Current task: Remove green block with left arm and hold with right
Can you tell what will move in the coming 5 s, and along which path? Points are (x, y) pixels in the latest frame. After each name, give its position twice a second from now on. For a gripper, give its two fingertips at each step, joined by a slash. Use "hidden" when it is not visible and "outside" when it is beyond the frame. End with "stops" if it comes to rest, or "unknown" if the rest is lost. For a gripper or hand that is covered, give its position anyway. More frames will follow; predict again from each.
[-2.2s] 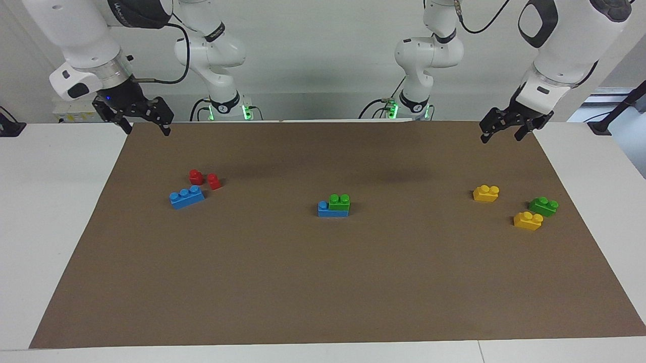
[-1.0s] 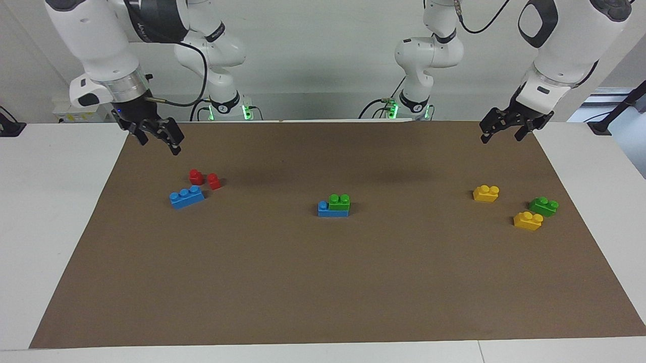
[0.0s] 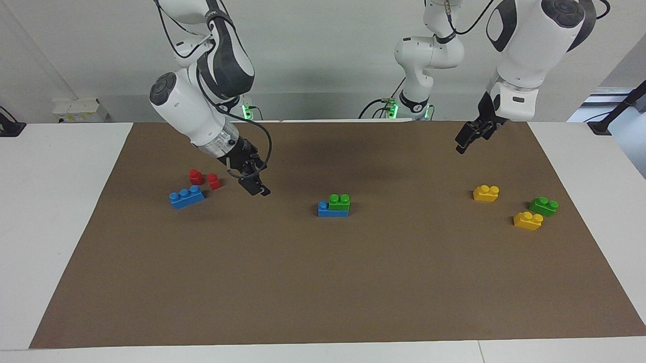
robot's left gripper: (462, 151)/(485, 138) (456, 156)/(471, 138) (428, 165)/(436, 144) (404, 174)/(404, 151) (376, 184)/(371, 162) (353, 191)/(346, 169) (345, 197)/(337, 177) (342, 202)/(334, 181) (343, 201)/(337, 180) (347, 201)/(341, 180) (343, 206)/(338, 185)
robot's right gripper: (265, 170)/(268, 193) (289, 176)/(291, 200) (310, 191)/(311, 215) (317, 197)/(318, 220) (321, 203)/(322, 224) (322, 209)/(323, 222) stops

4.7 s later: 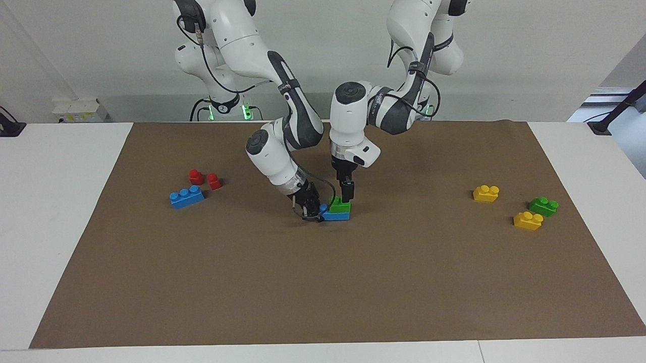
green toy brick: (340, 205) (340, 205) (340, 205) (342, 204) (370, 199) (407, 198) (464, 210) (492, 225) (498, 237) (501, 242) (501, 246)
long blue toy brick: (334, 213) (334, 213) (334, 213) (334, 213) (325, 215) (298, 215) (227, 211) (208, 213) (210, 218) stops
robot's left gripper: (346, 203)/(340, 182) (343, 207)/(337, 187) (342, 205)/(340, 199) (342, 205)/(341, 199) (356, 195)/(353, 189) (412, 201)/(410, 193) (475, 211)/(474, 203) (499, 228)/(499, 221) (504, 239)/(504, 231) (506, 245)/(506, 238) (507, 247)/(507, 240)
robot's right gripper: (323, 213)/(323, 221) (323, 212)/(322, 221) (323, 212)/(323, 221) (323, 212)/(323, 220) (322, 213)/(322, 221) (292, 215)/(291, 224) (211, 213)/(211, 222) (199, 216)/(198, 225) (201, 218)/(200, 229) (181, 198)/(184, 221) (178, 154)/(194, 170)

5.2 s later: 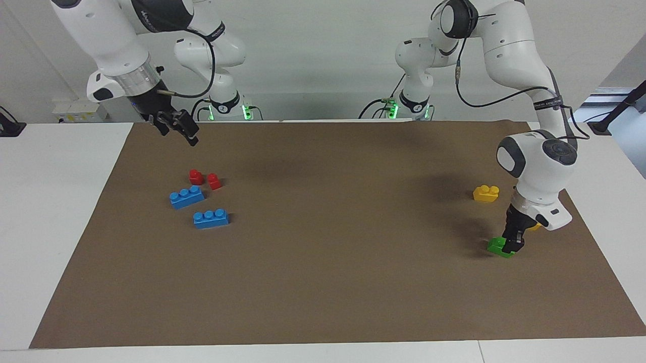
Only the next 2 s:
robot's left gripper: (508, 252)/(508, 239) (512, 255)/(513, 233) (519, 229)/(530, 208) (515, 192)/(534, 176) (504, 155)/(532, 146)
robot's right gripper: (167, 133)/(194, 142) (144, 124)/(180, 126) (128, 126)/(164, 130) (119, 125)/(155, 130) (119, 125)/(155, 130)

